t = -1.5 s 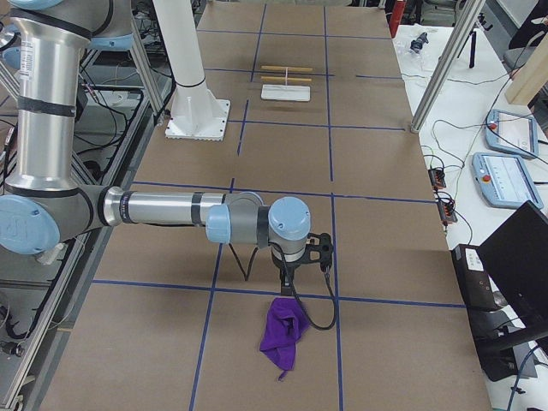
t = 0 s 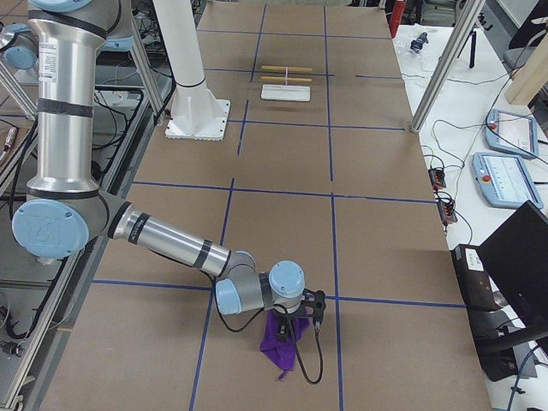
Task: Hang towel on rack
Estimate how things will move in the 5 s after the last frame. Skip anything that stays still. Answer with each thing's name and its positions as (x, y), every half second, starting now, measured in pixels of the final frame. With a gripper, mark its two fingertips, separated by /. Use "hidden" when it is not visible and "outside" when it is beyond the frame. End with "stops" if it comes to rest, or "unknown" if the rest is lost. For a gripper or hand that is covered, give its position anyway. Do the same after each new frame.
purple towel: (283, 332) (284, 331) (284, 331) (302, 264) (325, 175) (333, 117) (326, 87) (320, 72) (315, 69) (310, 66) (309, 65)
robot's left gripper: outside outside outside outside outside outside/(344, 3) (328, 36)/(334, 35) (316, 53)/(326, 51) (308, 57)/(322, 54) (305, 57)/(320, 54) (305, 57)/(317, 54)
robot's right gripper: (288, 304)/(283, 333) (286, 306)/(283, 328) (292, 306)/(292, 307) (324, 244)/(325, 245) (350, 143)/(350, 144) (350, 80)/(350, 81) (341, 52)/(342, 53) (327, 36)/(327, 37) (317, 35)/(317, 37) stops

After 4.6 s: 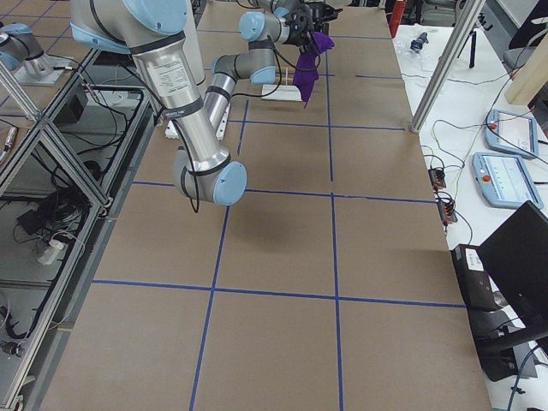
purple towel: (309, 65) (309, 65) (309, 67) (308, 68) (307, 68) (304, 63) (302, 60) (297, 67) (292, 74) (292, 72) (293, 67)
robot's left gripper: (305, 57)/(319, 54) (307, 57)/(315, 54) (308, 54)/(308, 54) (309, 51)/(309, 51) (310, 48)/(311, 48) (309, 42)/(309, 42) (307, 35)/(307, 35) (302, 50)/(302, 50) (294, 60)/(294, 60) (289, 49)/(289, 49) (294, 42)/(294, 42)
robot's right gripper: (316, 35)/(316, 37) (316, 36)/(316, 37) (316, 37)/(316, 38) (313, 31)/(316, 41) (307, 27)/(314, 50) (309, 43)/(316, 67) (320, 67)/(326, 90) (334, 98)/(340, 119) (324, 139)/(331, 156) (313, 164)/(322, 183) (313, 166)/(321, 186)

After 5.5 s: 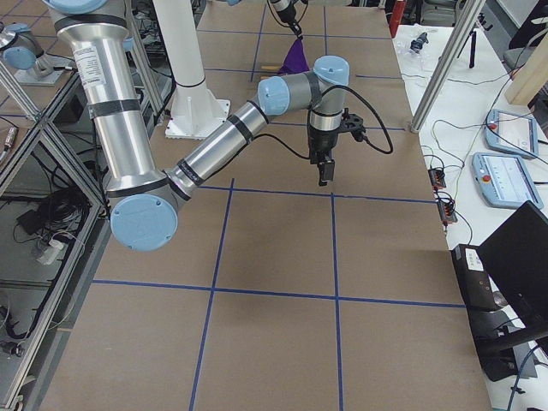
robot's left gripper: (300, 42)/(301, 42) (303, 50)/(303, 50) (303, 52)/(304, 53) (304, 45)/(308, 53) (312, 33)/(315, 44) (325, 12)/(324, 24) outside/(326, 4) outside/(315, 2) outside stops
robot's right gripper: (314, 164)/(322, 185) (314, 164)/(323, 184) (314, 164)/(323, 184) (314, 168)/(323, 188) (315, 170)/(323, 191) (314, 177)/(322, 199) (314, 214)/(321, 241) (306, 263)/(312, 294) (307, 267)/(310, 299) stops

